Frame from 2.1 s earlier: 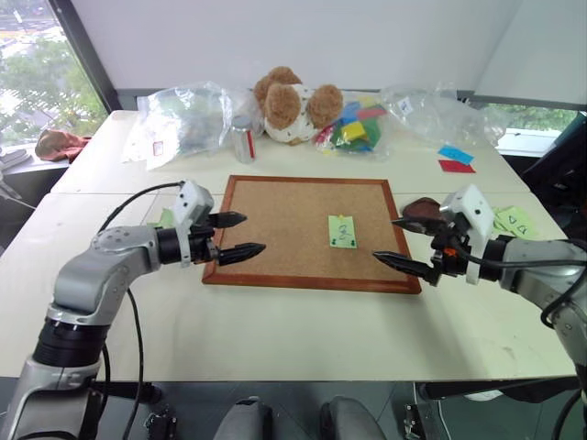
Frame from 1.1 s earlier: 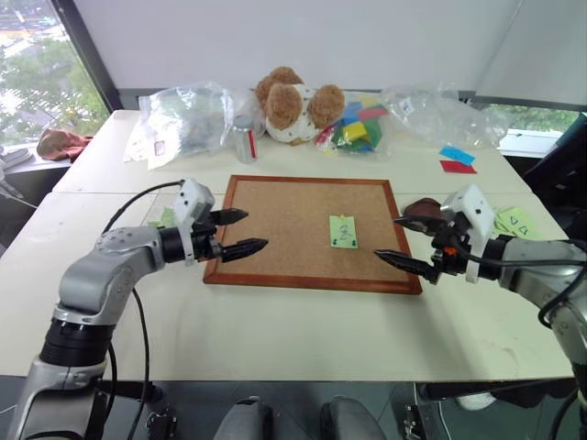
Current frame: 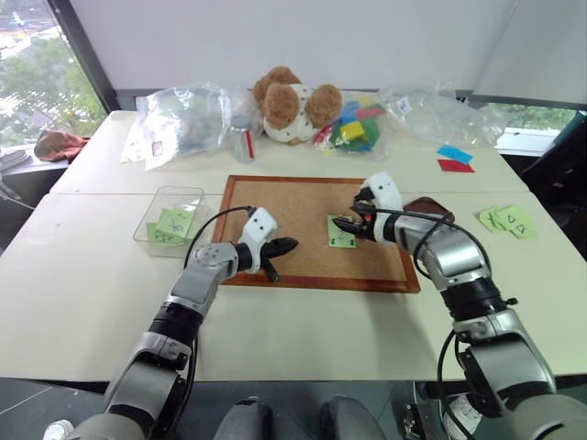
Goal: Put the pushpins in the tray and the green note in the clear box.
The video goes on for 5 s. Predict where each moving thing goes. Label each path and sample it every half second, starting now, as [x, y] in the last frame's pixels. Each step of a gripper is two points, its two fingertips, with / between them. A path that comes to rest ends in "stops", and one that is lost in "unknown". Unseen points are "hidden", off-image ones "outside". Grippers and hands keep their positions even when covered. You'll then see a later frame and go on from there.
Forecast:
yellow pushpin: [341, 217] [335, 216] [335, 215] [385, 174] hidden hidden hidden [419, 212] stops
green pushpin: [353, 243] [347, 241] [347, 241] [347, 241] [346, 241] [346, 242] [346, 242] hidden [347, 238] [387, 201] [420, 201]
right gripper: [349, 207]/[332, 220] [344, 212]/[330, 221] [334, 213]/[332, 215] [384, 170]/[382, 173] [413, 178]/[401, 183] [418, 181]/[393, 190] [396, 196]/[369, 209] [351, 231]/[337, 241] [345, 236]/[344, 238] [386, 198]/[384, 201] [418, 198]/[416, 201]

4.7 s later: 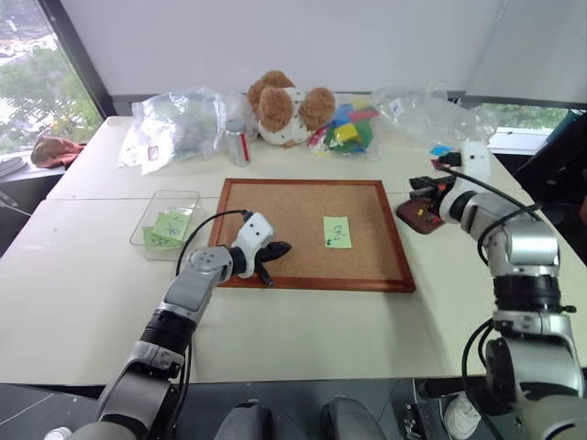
green note: [337, 232] [336, 232] [336, 232] [336, 232] [336, 232] [336, 232] [338, 212] [338, 203] [331, 210] [323, 212] [310, 214]
green pushpin: [412, 182] [425, 213] hidden hidden [428, 217] [428, 217] hidden hidden [432, 215] [432, 215] hidden
green pushpin: [328, 242] [327, 242] [327, 242] [327, 242] [327, 242] [327, 242] [329, 224] [330, 218] [324, 228] [317, 231] [317, 224]
left gripper: [292, 246]/[291, 247] [290, 246]/[289, 247] [290, 246]/[289, 247] [290, 246]/[289, 248] [290, 246]/[289, 248] [290, 247]/[289, 248] [290, 247]/[289, 248] [299, 219]/[295, 223] [322, 192]/[315, 200] [334, 203]/[328, 208] [325, 212]/[323, 214]
right gripper: [411, 179]/[409, 181] [423, 211]/[421, 214] [428, 210]/[409, 207] [389, 218]/[370, 222] [350, 227]/[332, 238] [329, 236]/[320, 242] [327, 222]/[326, 223] [328, 216]/[327, 218] [322, 226]/[321, 228] [316, 229]/[314, 231] [316, 221]/[315, 225]

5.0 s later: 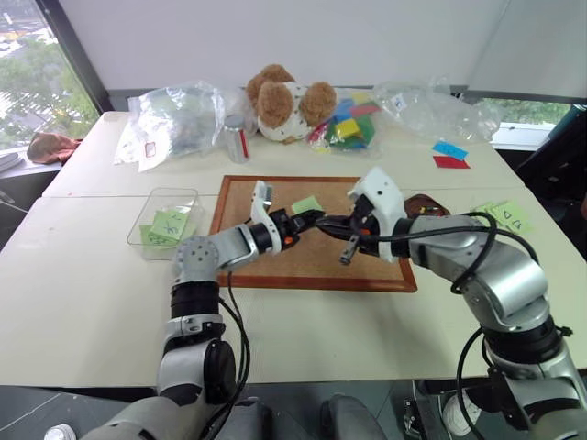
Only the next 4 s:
green note: [310, 214] [299, 221] [296, 215] [295, 215] [295, 215] [267, 193] [226, 206] [186, 218] [170, 224]
green pushpin: [317, 224] [364, 191] [423, 210] hidden hidden hidden hidden hidden hidden
left gripper: [325, 212]/[323, 214] [306, 214]/[305, 216] [305, 207]/[303, 210] [303, 208]/[301, 211] [304, 208]/[302, 211] [276, 182]/[274, 186] [233, 190]/[232, 195] [190, 198]/[190, 204] [170, 198]/[170, 205]
right gripper: [316, 221]/[315, 225] [362, 189]/[360, 191] [421, 208]/[419, 211] [428, 203]/[411, 204] [433, 190]/[400, 198] [332, 208]/[322, 248] [329, 210]/[317, 250] [325, 211]/[313, 251] [324, 212]/[311, 251]

